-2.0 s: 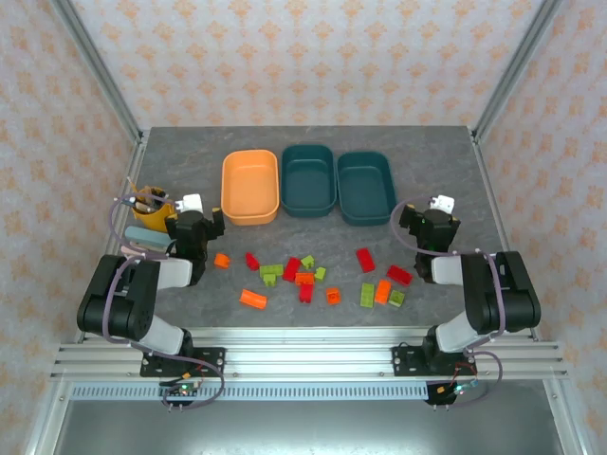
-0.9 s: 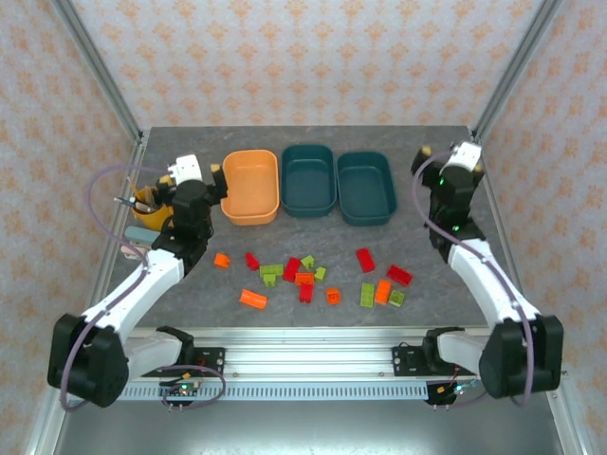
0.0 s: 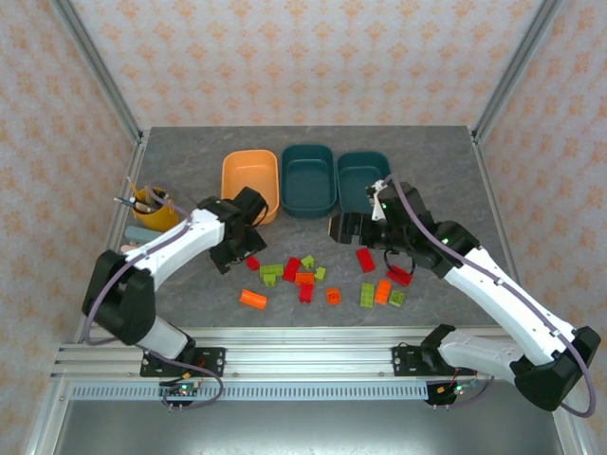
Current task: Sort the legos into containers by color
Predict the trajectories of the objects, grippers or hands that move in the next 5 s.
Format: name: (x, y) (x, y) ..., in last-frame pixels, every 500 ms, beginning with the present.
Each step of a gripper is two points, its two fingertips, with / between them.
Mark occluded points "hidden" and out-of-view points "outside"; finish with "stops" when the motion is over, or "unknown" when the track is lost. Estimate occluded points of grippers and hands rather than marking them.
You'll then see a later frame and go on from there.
small red lego brick: (251, 261) (252, 263) (256, 260) (250, 205) (250, 194) stops
robot's left gripper: (230, 266)/(254, 251) (246, 269)/(261, 260) (253, 263)/(259, 259) (247, 205)/(254, 201) (244, 199)/(251, 196) (245, 199)/(258, 193) (240, 174)/(264, 163) (273, 250)/(299, 250) (276, 259)/(301, 258) (276, 258)/(301, 257) (289, 255)/(314, 254)
robot's right gripper: (335, 226)/(365, 229) (329, 229)/(358, 231) (329, 230)/(358, 234) (329, 194)/(359, 201) (330, 174)/(355, 190) (337, 182)/(363, 198) (377, 227)/(407, 244) (392, 290)/(415, 303) (393, 294)/(411, 306) (393, 294)/(407, 304) (395, 297)/(405, 304)

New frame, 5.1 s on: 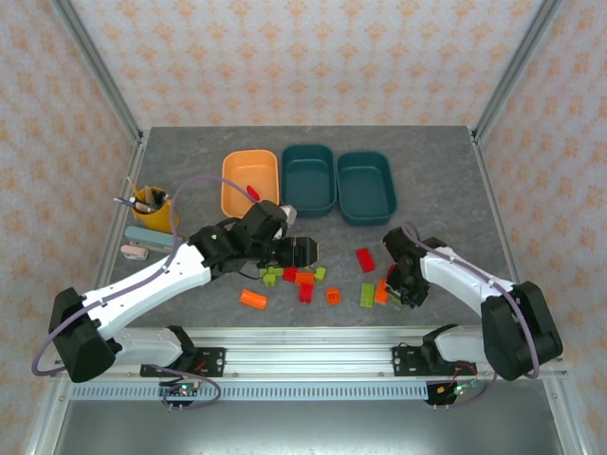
square green lego brick: (396, 299) (374, 216) (362, 196) stops
robot's left gripper: (291, 254)/(315, 253) (293, 199)/(318, 191) (280, 191)/(304, 180) (277, 200)/(301, 189) (266, 193)/(292, 183) (245, 221)/(271, 212) (234, 258)/(259, 248) stops
robot's right gripper: (396, 295)/(406, 301) (374, 208)/(384, 213) (358, 190)/(368, 195) (354, 185)/(371, 192) (370, 156)/(389, 166) (386, 208)/(407, 218) (374, 251)/(395, 260) (376, 279)/(396, 289) (376, 280)/(392, 291) (378, 285)/(391, 293) (381, 287)/(390, 293)

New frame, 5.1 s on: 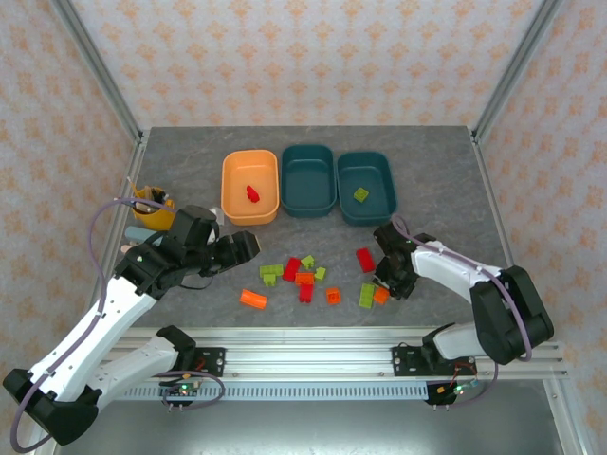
long orange lego brick: (383, 292) (349, 244) (315, 195) (309, 187) stops
long green lego brick: (366, 296) (365, 295) (363, 295) (363, 295) (363, 295) (363, 295) (364, 295) (365, 295) (361, 277) (359, 223) (365, 196)
robot's left gripper: (232, 257)/(256, 246) (237, 255)/(261, 243) (242, 211)/(264, 195) (236, 205)/(258, 188) (240, 207)/(262, 191) (253, 265)/(278, 260) (254, 281)/(279, 278) (253, 279)/(279, 276) (252, 278)/(277, 274) (268, 220)/(293, 210) (264, 201)/(288, 188)
robot's right gripper: (381, 286)/(390, 292) (364, 237)/(372, 242) (313, 183)/(321, 187) (304, 182)/(316, 188) (311, 172)/(328, 180) (355, 275)/(377, 279) (355, 297)/(375, 300) (359, 299)/(374, 301) (359, 294)/(369, 295) (354, 198)/(364, 200) (363, 197)/(371, 200)

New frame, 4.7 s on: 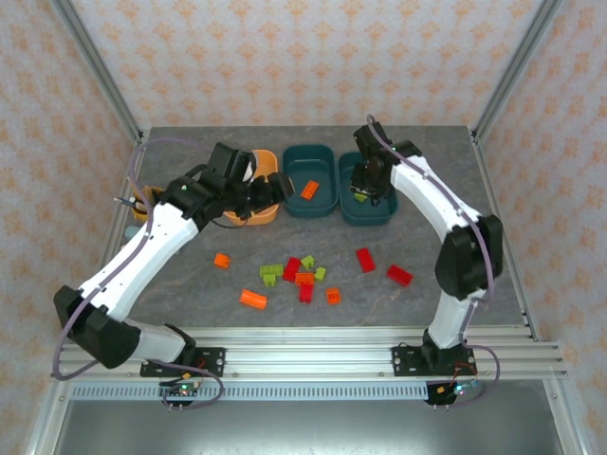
long green lego brick: (361, 191) (369, 201) (369, 205) hidden (369, 206) (369, 206) hidden hidden hidden hidden hidden
square red lego brick: (305, 293) (305, 293) (305, 293) (305, 293) (305, 293) (305, 294) (283, 259) (257, 219) (244, 208) stops
robot's left gripper: (265, 204)/(290, 191) (264, 206)/(288, 193) (263, 208)/(287, 196) (256, 237)/(281, 228) (280, 283)/(306, 285) (295, 292)/(318, 295) (300, 289)/(311, 291) (259, 228)/(272, 226) (238, 203)/(249, 201) (233, 211)/(249, 209) (227, 193)/(247, 188)
robot's right gripper: (359, 190)/(368, 192) (365, 200)/(372, 203) (362, 198)/(376, 205) (338, 185)/(355, 189) (346, 271)/(368, 273) (347, 276)/(371, 280) (349, 276)/(371, 281) (331, 233)/(352, 238) (292, 192)/(313, 200) (290, 195)/(310, 204) (286, 210)/(309, 213)

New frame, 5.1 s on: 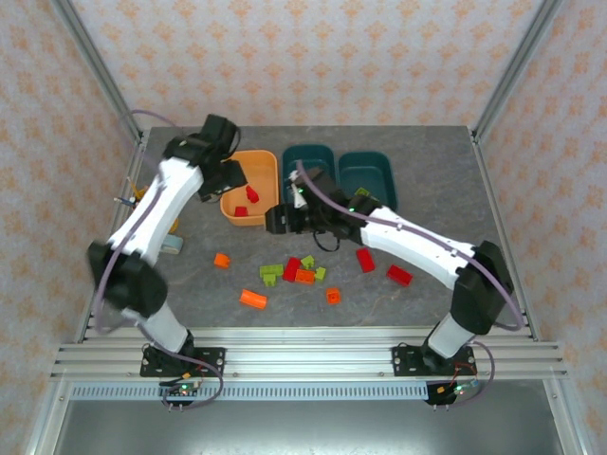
small orange lego brick: (222, 260) (222, 260) hidden hidden hidden hidden hidden (322, 202) stops
robot's left gripper: (213, 192)/(236, 183) (165, 265)/(187, 246) (152, 280)/(175, 260) (150, 282)/(174, 264) (192, 272)/(214, 257) (238, 240)/(261, 230) (240, 236)/(263, 225) (238, 235)/(262, 225) (246, 236)/(269, 228) (276, 265)/(295, 266) (271, 278)/(295, 286)
robot's right gripper: (269, 222)/(292, 219) (224, 272)/(243, 254) (218, 271)/(233, 252) (220, 262)/(227, 254) (249, 221)/(258, 215) (308, 184)/(317, 184) (315, 196)/(327, 195) (305, 175)/(322, 173) (343, 195)/(363, 196) (349, 249)/(367, 251) (351, 250)/(369, 252)

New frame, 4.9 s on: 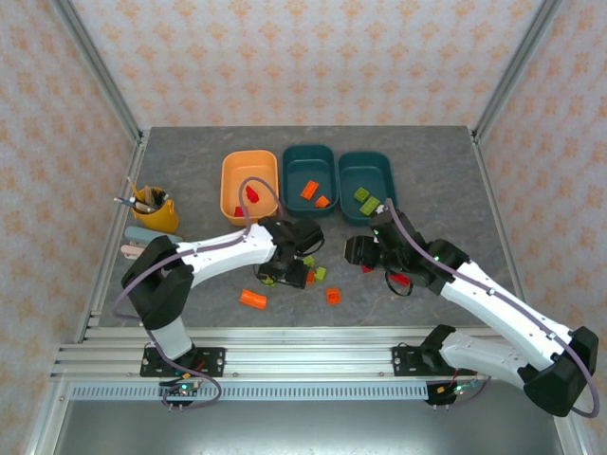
small red lego brick: (252, 193) (252, 193) (252, 193) (252, 193) hidden (252, 193) hidden hidden (238, 173) stops
long red lego brick: hidden hidden (291, 270) (288, 268) (288, 252) (273, 211) (263, 200) (264, 205) stops
medium orange lego brick: (304, 276) (305, 276) (308, 271) (310, 261) (310, 260) (310, 260) (310, 260) hidden hidden hidden hidden
small green lego brick: (307, 262) (307, 262) (309, 256) (312, 248) (312, 248) (312, 248) (312, 248) hidden hidden hidden hidden
robot's left gripper: (272, 277)/(296, 283) (273, 273)/(297, 284) (275, 265)/(299, 276) (278, 261)/(296, 268) (285, 263)/(295, 267) (273, 211)/(284, 211) (255, 193)/(264, 191) (254, 199)/(271, 197) (218, 196)/(244, 187) (195, 238)/(222, 225) (200, 248)/(227, 236)
robot's right gripper: (350, 248)/(369, 251) (351, 250)/(369, 252) (350, 249)/(369, 252) (352, 249)/(371, 252) (353, 249)/(371, 252) (343, 245)/(361, 248) (307, 217)/(326, 219) (275, 248)/(296, 244) (261, 275)/(282, 270) (266, 279)/(280, 277) (272, 275)/(282, 274)

